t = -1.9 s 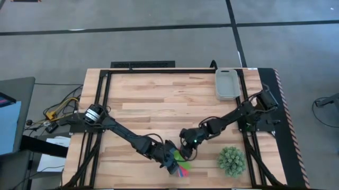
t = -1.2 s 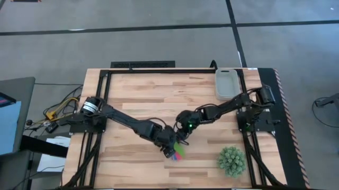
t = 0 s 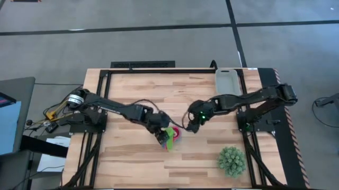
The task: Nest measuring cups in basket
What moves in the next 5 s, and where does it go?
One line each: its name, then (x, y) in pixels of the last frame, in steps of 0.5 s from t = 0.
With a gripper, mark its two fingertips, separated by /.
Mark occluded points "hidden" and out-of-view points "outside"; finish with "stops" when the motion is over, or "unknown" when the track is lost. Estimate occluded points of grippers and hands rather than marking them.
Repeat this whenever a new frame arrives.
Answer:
green measuring cup: (169, 138) (169, 138) (169, 139) (169, 139) (168, 138) (172, 134) (175, 122) (187, 145) (195, 174) (192, 178) (192, 177)
red measuring cup: (173, 137) (173, 137) (173, 137) (173, 137) (173, 137) (186, 169) (190, 173) stops
gray measuring cup: (173, 137) (172, 138) (172, 138) (172, 138) (172, 138) (188, 169) (191, 173) stops
blue measuring cup: (172, 137) (172, 138) (172, 138) (172, 138) (172, 138) (187, 169) (191, 172) stops
robot's left gripper: (160, 130)/(165, 137) (163, 141)/(170, 146) (160, 148)/(162, 153) (153, 151)/(155, 155) (151, 151)/(153, 155) (151, 148)/(153, 151) (150, 139)/(153, 142) (164, 136)/(166, 140) (164, 134)/(166, 138) (162, 138)/(163, 142) (161, 138)/(163, 143)
robot's right gripper: (185, 129)/(189, 125) (190, 136)/(194, 131) (182, 150)/(180, 142) (171, 153)/(169, 146) (169, 145)/(168, 142) (168, 138)/(168, 137) (170, 119)/(170, 119) (187, 142)/(187, 142) (189, 174)/(189, 174) stops

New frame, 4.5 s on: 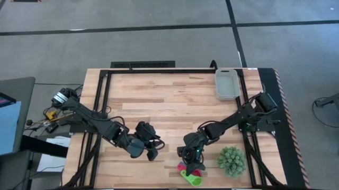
green measuring cup: (192, 178) (192, 177) (192, 175) (191, 174) (191, 173) (190, 172) (190, 172) (190, 172) (186, 165) (181, 157) (175, 150)
red measuring cup: (190, 173) (190, 173) (190, 173) (190, 173) (190, 173) (190, 173) (190, 173) (190, 173) (186, 166) (181, 157) (175, 151)
gray measuring cup: (191, 173) (191, 173) (191, 173) (191, 173) (191, 173) (191, 173) (191, 173) (191, 173) (187, 166) (182, 157) (175, 150)
blue measuring cup: (191, 172) (191, 172) (191, 172) (191, 172) (191, 172) (191, 172) (191, 172) (191, 172) (187, 165) (182, 157) (175, 150)
robot's left gripper: (162, 138)/(163, 142) (161, 138)/(163, 143) (160, 139)/(162, 143) (160, 139)/(162, 143) (160, 137)/(162, 141) (161, 133)/(163, 137) (156, 133)/(157, 137) (155, 133)/(156, 138) (151, 131)/(152, 136) (148, 130)/(149, 134) (143, 129)/(144, 133)
robot's right gripper: (187, 177)/(187, 177) (188, 175)/(188, 175) (188, 173)/(187, 171) (187, 170)/(186, 167) (189, 170)/(187, 165) (192, 165)/(192, 158) (203, 174)/(202, 170) outside (199, 187)/(199, 187) (192, 172)/(192, 172) (188, 160)/(188, 159)

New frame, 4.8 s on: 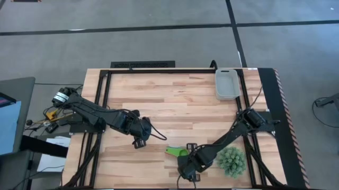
green measuring cup: (177, 152) (171, 148) (168, 149) stops
red measuring cup: (177, 153) (172, 148) (168, 149) stops
gray measuring cup: (178, 152) (172, 147) (168, 148) stops
blue measuring cup: (178, 151) (172, 147) (168, 148) stops
robot's left gripper: (144, 129)/(145, 133) (143, 130)/(144, 134) (141, 133)/(143, 137) (137, 127)/(140, 131) (137, 117)/(139, 121) (137, 117)/(139, 120) (137, 118)/(139, 122) (137, 118)/(139, 122) (137, 117)/(139, 121) (150, 137)/(152, 141) (158, 149)/(159, 152)
robot's right gripper: (189, 165)/(189, 164) (185, 153)/(185, 152) (181, 143)/(181, 142) (180, 133)/(180, 132) (183, 135)/(188, 132) (175, 141)/(182, 138) (172, 143)/(179, 141) (172, 145)/(178, 143) (172, 144)/(178, 142) (173, 145)/(179, 143) (181, 149)/(188, 147)

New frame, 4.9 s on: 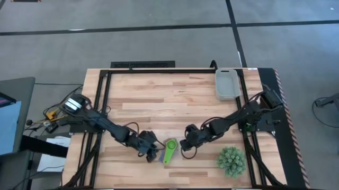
green measuring cup: (169, 151) (169, 151) (169, 151) (170, 151) (170, 150) (170, 150) (170, 149) (172, 149) (180, 144) (194, 128) (204, 106)
red measuring cup: (169, 151) (169, 151) (169, 151) (170, 150) (170, 150) (170, 149) (170, 149) (172, 149) (180, 144) (194, 129) (204, 107)
gray measuring cup: (168, 149) (168, 149) (168, 149) (169, 149) (169, 149) (169, 148) (170, 148) (172, 148) (180, 144) (194, 129) (205, 107)
blue measuring cup: (167, 149) (167, 149) (168, 149) (168, 149) (168, 149) (169, 148) (169, 148) (171, 148) (179, 144) (194, 129) (205, 108)
robot's left gripper: (157, 147)/(159, 151) (161, 148)/(162, 151) (163, 145)/(165, 148) (164, 145)/(166, 148) (164, 145)/(166, 148) (164, 145)/(166, 148) (164, 144)/(166, 147) (164, 144)/(166, 147) (161, 145)/(163, 147) (159, 131)/(161, 134) (162, 124)/(165, 126)
robot's right gripper: (181, 149)/(188, 147) (178, 147)/(185, 145) (176, 144)/(183, 143) (178, 144)/(184, 142) (174, 146)/(181, 143) (173, 143)/(180, 141) (174, 143)/(179, 141) (175, 142)/(178, 141) (181, 140)/(184, 138) (200, 120)/(203, 117) (213, 96)/(216, 94)

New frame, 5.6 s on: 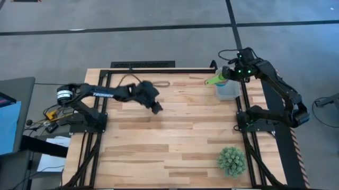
green measuring cup: (217, 79) (225, 77) (225, 78) (224, 77) (227, 76) (225, 77) (221, 80) stops
red measuring cup: (217, 81) (225, 79) (225, 80) (224, 79) (227, 77) (225, 79) (221, 82) stops
gray measuring cup: (218, 82) (225, 80) (225, 81) (225, 80) (228, 79) (225, 81) (222, 83) stops
blue measuring cup: (218, 83) (227, 82) (227, 83) (226, 83) (229, 82) (226, 84) (223, 86) stops
robot's left gripper: (161, 109)/(163, 110) (158, 95)/(159, 96) (159, 88)/(160, 89) (158, 86)/(159, 88) (158, 86)/(159, 88) (157, 87)/(159, 88) (157, 87)/(159, 88) (157, 86)/(159, 87) (165, 88)/(166, 89) (171, 96)/(172, 99) (168, 105)/(168, 105)
robot's right gripper: (223, 78)/(226, 79) (233, 77)/(237, 80) (233, 80)/(236, 83) (232, 81)/(234, 84) (236, 78)/(239, 82) (231, 81)/(234, 84) (226, 85)/(229, 90) (224, 83)/(230, 88) (213, 78)/(220, 80) (205, 97)/(206, 94) (210, 101)/(209, 101)

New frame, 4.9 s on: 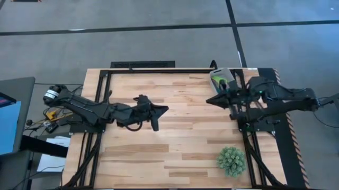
robot's left gripper: (168, 106)/(169, 107) (158, 92)/(158, 92) (142, 99)/(142, 99) (135, 101)/(135, 101) (133, 103)/(133, 103) (131, 104)/(131, 104) (133, 110)/(133, 110) stops
robot's right gripper: (206, 102)/(206, 102) (225, 96)/(224, 96) (230, 96)/(230, 96) (227, 100)/(227, 100) (227, 103)/(227, 103) (221, 105)/(221, 105) (216, 109)/(216, 109) (212, 112)/(212, 112) stops

